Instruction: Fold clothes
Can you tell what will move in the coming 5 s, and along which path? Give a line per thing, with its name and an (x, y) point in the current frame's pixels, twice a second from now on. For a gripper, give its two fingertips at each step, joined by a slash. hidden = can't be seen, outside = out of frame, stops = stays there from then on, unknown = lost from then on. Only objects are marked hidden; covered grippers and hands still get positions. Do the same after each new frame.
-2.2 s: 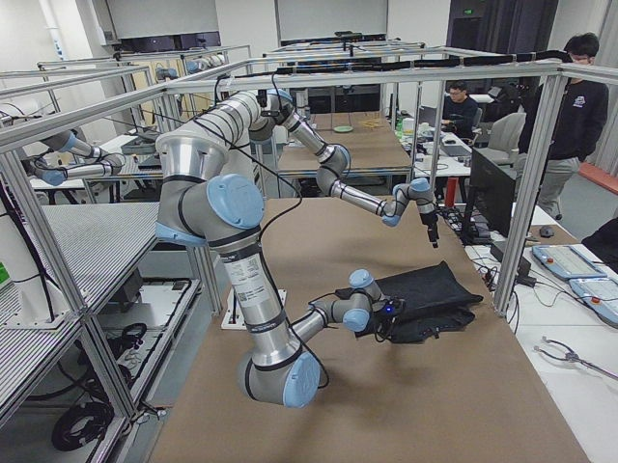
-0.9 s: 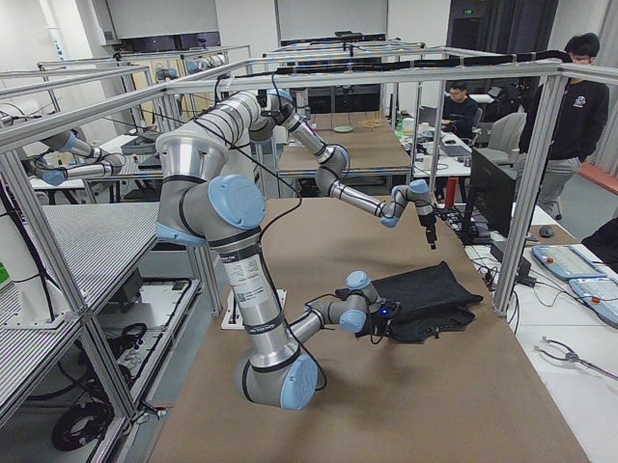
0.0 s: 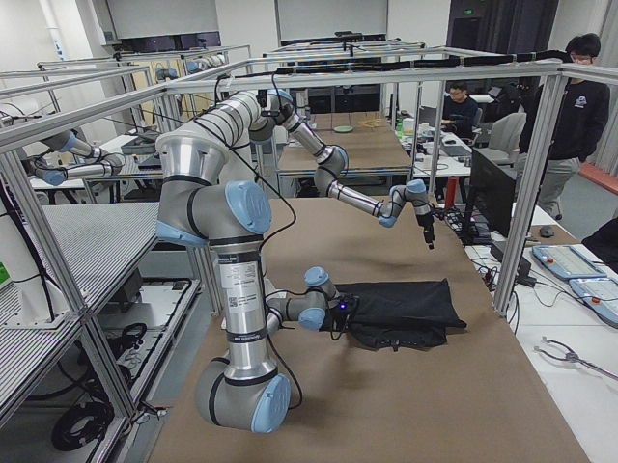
left gripper: (345, 321)/(347, 316) (347, 322)/(349, 315) (349, 322)/(352, 314) (351, 317)/(353, 310) (356, 317)/(357, 311) (362, 326)/(363, 321) (367, 331)/(367, 327) (368, 328)/(368, 324) (369, 324)/(369, 320) (351, 325)/(352, 321) (334, 326)/(335, 321)

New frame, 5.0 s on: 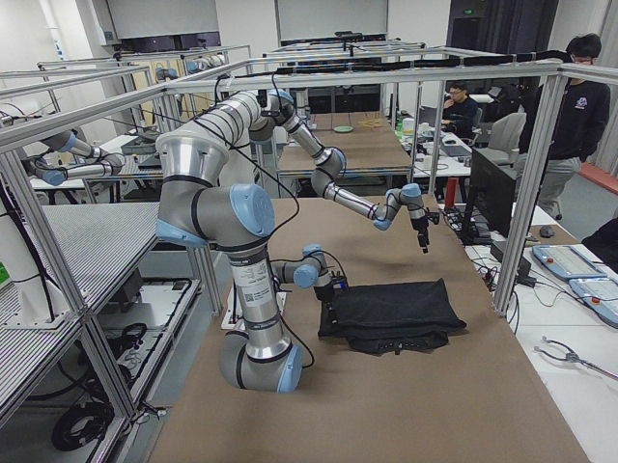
left gripper: (334, 326)/(335, 321) (333, 328)/(334, 323) (332, 329)/(333, 325) (329, 332)/(330, 329) (325, 336)/(326, 332) (326, 337)/(326, 332) (344, 336)/(345, 331) (354, 336)/(355, 332) (354, 339)/(355, 335) (360, 344)/(361, 340) (366, 350)/(367, 345)

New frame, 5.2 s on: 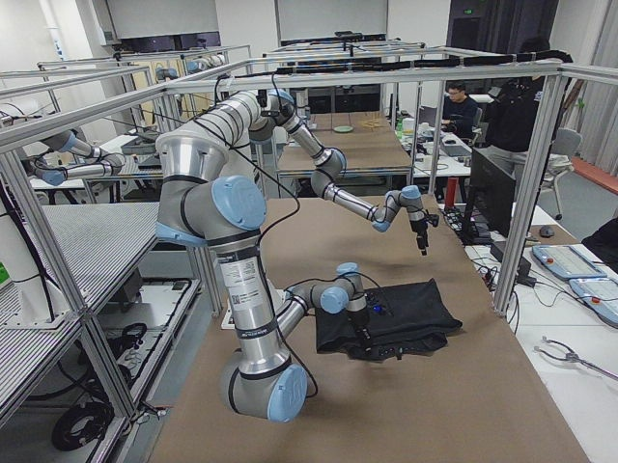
left gripper: (368, 352)/(369, 347) (372, 334)/(373, 329) (374, 335)/(374, 331) (376, 337)/(376, 333) (379, 342)/(379, 338) (387, 347)/(387, 343) (395, 352)/(395, 347) (403, 349)/(403, 345) (412, 342)/(412, 337) (420, 335)/(420, 330) (427, 338)/(427, 333)

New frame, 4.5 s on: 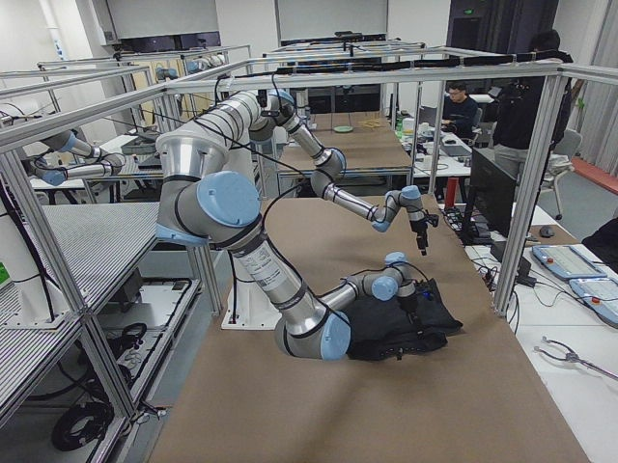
left gripper: (420, 335)/(420, 330) (427, 338)/(427, 333) (433, 341)/(433, 336) (435, 342)/(435, 337) (428, 340)/(428, 336) (421, 338)/(421, 334) (413, 334)/(414, 330) (406, 329)/(407, 325) (396, 324)/(397, 319) (381, 319)/(383, 313) (374, 315)/(377, 308)
right gripper: (424, 256)/(426, 252) (413, 258)/(415, 254) (402, 260)/(404, 255) (392, 266)/(394, 261) (381, 276)/(383, 272) (370, 286)/(372, 283) (369, 283)/(370, 280) (371, 276)/(373, 272) (369, 268)/(371, 263) (359, 260)/(362, 255) (344, 266)/(347, 262)

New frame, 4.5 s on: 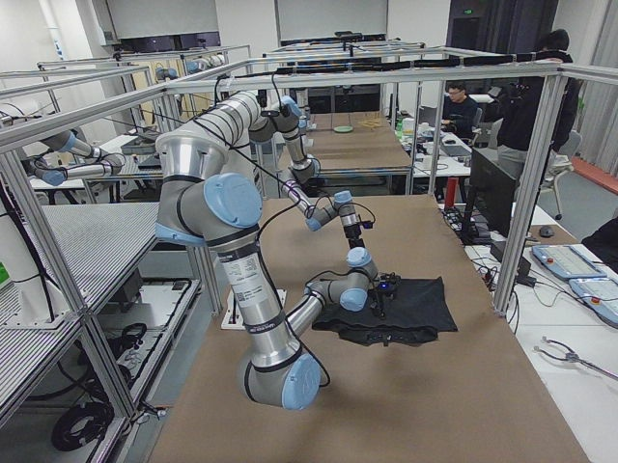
left gripper: (381, 319)/(383, 313) (374, 315)/(377, 308) (367, 311)/(370, 303) (361, 308)/(365, 299) (359, 310)/(363, 301) (350, 317)/(355, 308) (341, 323)/(346, 315) (333, 329)/(338, 321) (325, 335)/(330, 327) stops
right gripper: (359, 259)/(362, 255) (345, 266)/(347, 261) (330, 272)/(333, 268) (318, 278)/(321, 274) stops

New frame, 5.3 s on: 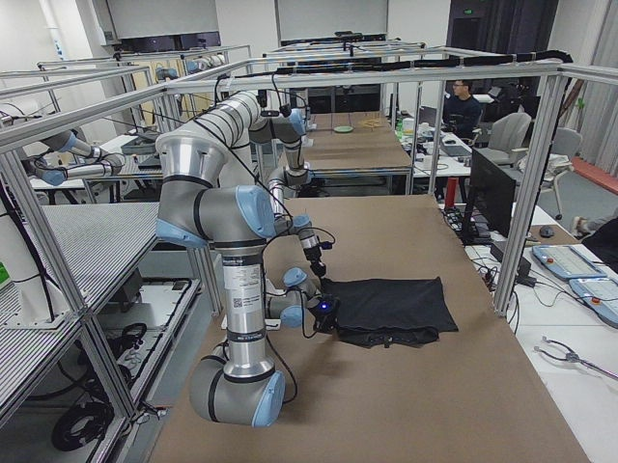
black shirt: (386, 310) (386, 310) (386, 310) (386, 310) (386, 310) (380, 312) (374, 313) (376, 312) (384, 315) (391, 317) (397, 319)
left gripper: (326, 334)/(330, 328) (328, 336)/(332, 330) (329, 338)/(334, 333) (332, 337)/(335, 333) (335, 331)/(337, 328) (326, 319)/(328, 316) (323, 307)/(324, 304) (342, 300)/(343, 298) (367, 310)/(369, 307) (392, 320)/(394, 317) (409, 327)/(411, 324)
right gripper: (322, 280)/(323, 278) (322, 280)/(323, 278) (322, 280)/(323, 278) (322, 280)/(323, 278) (322, 280)/(323, 278) (318, 271)/(320, 269) (324, 259)/(326, 257) (351, 247)/(353, 245) (376, 257)/(378, 255) (401, 266)/(403, 264) (418, 273)/(420, 271)

